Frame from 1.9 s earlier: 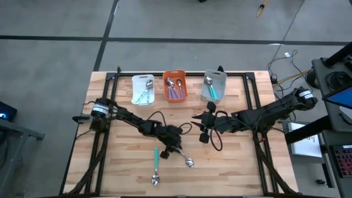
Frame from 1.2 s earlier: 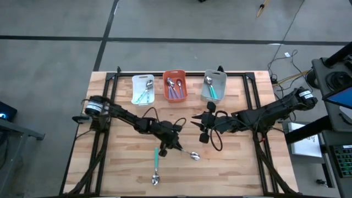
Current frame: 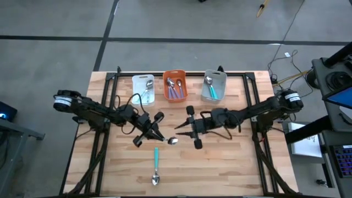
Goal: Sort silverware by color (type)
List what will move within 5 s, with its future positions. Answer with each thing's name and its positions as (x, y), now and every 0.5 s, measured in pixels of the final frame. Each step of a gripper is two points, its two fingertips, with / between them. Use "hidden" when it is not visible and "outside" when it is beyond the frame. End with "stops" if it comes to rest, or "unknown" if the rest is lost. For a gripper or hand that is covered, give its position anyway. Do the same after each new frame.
spoon with pale blue handle: (164, 139) (166, 138) (168, 137) (168, 136) (174, 115) (178, 98) (173, 96) (172, 96) (171, 95) (167, 93) (158, 92)
robot's left gripper: (163, 139)/(163, 139) (166, 138)/(166, 138) (166, 138)/(166, 138) (167, 135)/(166, 136) (171, 120)/(168, 126) (170, 103)/(172, 108) (171, 96)/(174, 101) (171, 97)/(173, 100) (172, 99)/(172, 99) (168, 97)/(168, 97) (142, 86)/(142, 86)
robot's right gripper: (175, 133)/(174, 129) (172, 137)/(170, 130) (166, 143)/(163, 137) (166, 138)/(165, 138) (170, 115)/(170, 115) (180, 93)/(180, 93) (174, 93)/(174, 93) (172, 92)/(172, 92) (172, 92)/(173, 92) (175, 89)/(178, 86) (189, 82)/(193, 78)

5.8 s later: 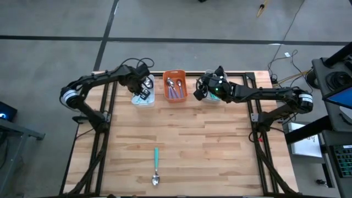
robot's left gripper: (138, 93)/(138, 93) (138, 93)/(139, 94) (140, 92)/(142, 93) (157, 104)/(158, 106) (156, 121)/(156, 124) (149, 130)/(150, 133) (143, 123)/(144, 126) (140, 115)/(142, 117) (139, 103)/(141, 106) (139, 104)/(141, 106) (138, 97)/(140, 100)
robot's right gripper: (197, 79)/(200, 76) (197, 79)/(200, 76) (197, 79)/(200, 76) (188, 92)/(191, 89) (174, 105)/(176, 101) (161, 114)/(162, 110) (155, 121)/(156, 117) (146, 139)/(145, 135) (147, 145)/(145, 141) (152, 146)/(151, 141) (157, 142)/(155, 138)

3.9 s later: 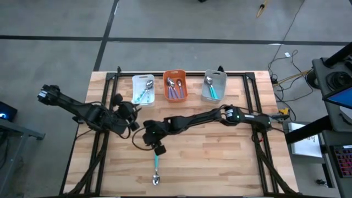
spoon with teal handle: (156, 167) (156, 167) (156, 167) (156, 166) (156, 166) (157, 165) (158, 163) (158, 163) (158, 163) (157, 162) (151, 157)
robot's left gripper: (140, 105)/(141, 107) (139, 104)/(141, 106) (138, 97)/(140, 100) stops
robot's right gripper: (146, 145)/(144, 140) (151, 146)/(149, 141) (157, 142)/(155, 138) (151, 142)/(150, 138) (151, 153)/(150, 150) (157, 146)/(157, 144) (166, 138)/(166, 136) (160, 146)/(159, 143) (161, 156)/(157, 149) (161, 154)/(157, 149) (159, 144)/(156, 138)

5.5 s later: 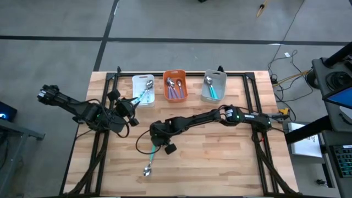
spoon with teal handle: (151, 158) (151, 158) (151, 158) (142, 152) (140, 151) (145, 142) (149, 131) (149, 124) (149, 123) (154, 119) (172, 103)
robot's right gripper: (160, 144)/(160, 143) (163, 141)/(163, 141) (156, 149)/(154, 145) (153, 149)/(150, 145) (153, 146)/(152, 143) (153, 142)/(153, 140) (159, 130)/(159, 128) (157, 126)/(158, 124) (157, 126)/(158, 124) (164, 125)/(164, 122) (177, 111)/(178, 109)

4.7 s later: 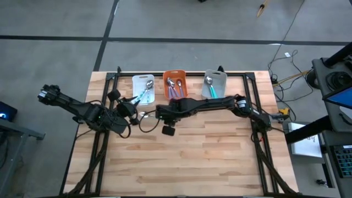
spoon with teal handle: (155, 116) (183, 94) (207, 80) (217, 81) (215, 84) (214, 85) (214, 86) stops
robot's right gripper: (167, 120)/(167, 118) (187, 100)/(188, 98) (213, 85)/(215, 84) (221, 89)/(224, 88) (216, 91)/(218, 90) (216, 91)/(218, 90) (217, 94)/(220, 93) (217, 93)/(219, 93) (216, 93)/(219, 92) (213, 90)/(216, 89) (204, 93)/(206, 92)

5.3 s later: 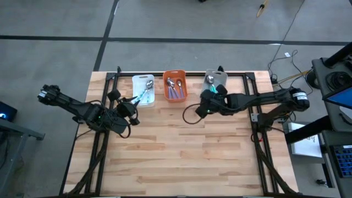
robot's left gripper: (138, 97)/(139, 99) (138, 97)/(139, 99) (138, 97)/(139, 99) (138, 108)/(139, 111) (135, 112)/(136, 114) (132, 108)/(133, 111) (133, 108)/(134, 110) (135, 112)/(137, 114) (136, 113)/(138, 115) (137, 113)/(139, 115) (138, 110)/(139, 112)
robot's right gripper: (202, 98)/(204, 96) (202, 103)/(203, 102) (207, 105)/(208, 104) (216, 105)/(217, 103) (223, 103)/(224, 102) (225, 103)/(225, 101) (224, 103)/(225, 102) (224, 102)/(225, 100) stops

